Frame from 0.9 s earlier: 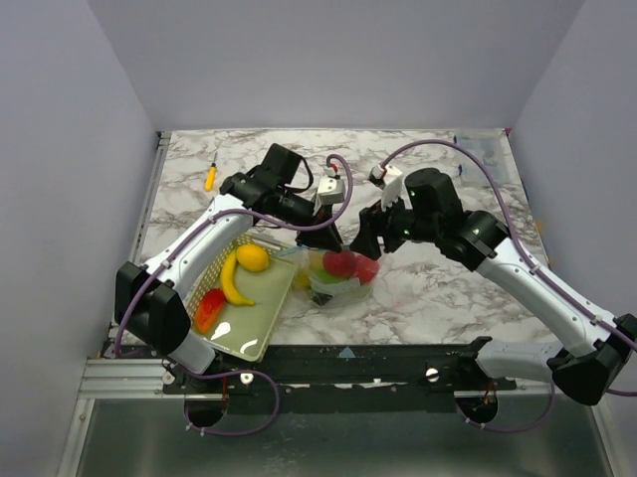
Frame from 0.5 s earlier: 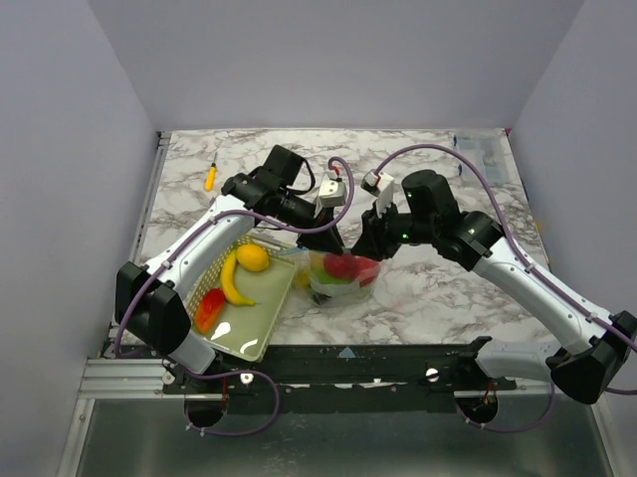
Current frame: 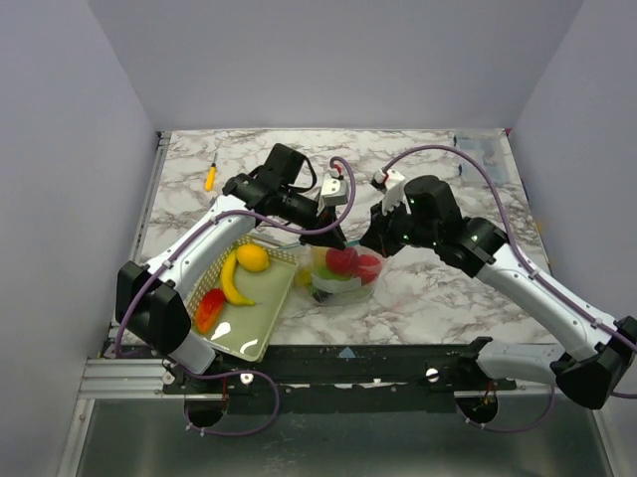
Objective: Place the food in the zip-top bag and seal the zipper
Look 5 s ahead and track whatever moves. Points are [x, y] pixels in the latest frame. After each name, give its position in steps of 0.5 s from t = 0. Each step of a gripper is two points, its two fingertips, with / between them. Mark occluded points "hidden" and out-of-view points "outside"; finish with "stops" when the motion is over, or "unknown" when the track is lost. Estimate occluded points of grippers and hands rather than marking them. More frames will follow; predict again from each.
clear zip-top bag with food: [340, 272] [353, 270] [353, 273] [352, 275] [367, 267] [382, 262] [391, 256] [400, 249] [398, 248] stops
robot's left gripper: [345, 244]/[345, 246] [344, 242]/[344, 244] [343, 245]/[343, 247] [343, 246]/[343, 248] [346, 236]/[346, 238] [345, 235]/[345, 237] [333, 219]/[337, 233] [310, 194]/[322, 212] [310, 195]/[323, 215] [306, 199]/[319, 224] [246, 175]/[283, 214]
robot's right gripper: [364, 238]/[364, 238] [410, 233]/[410, 233] [357, 240]/[373, 228] [352, 251]/[352, 251] [385, 233]/[385, 233] [413, 234]/[413, 234] [418, 234]/[418, 234] [423, 229]/[423, 229] [405, 232]/[423, 232] [387, 222]/[421, 221] [462, 192]/[498, 194]

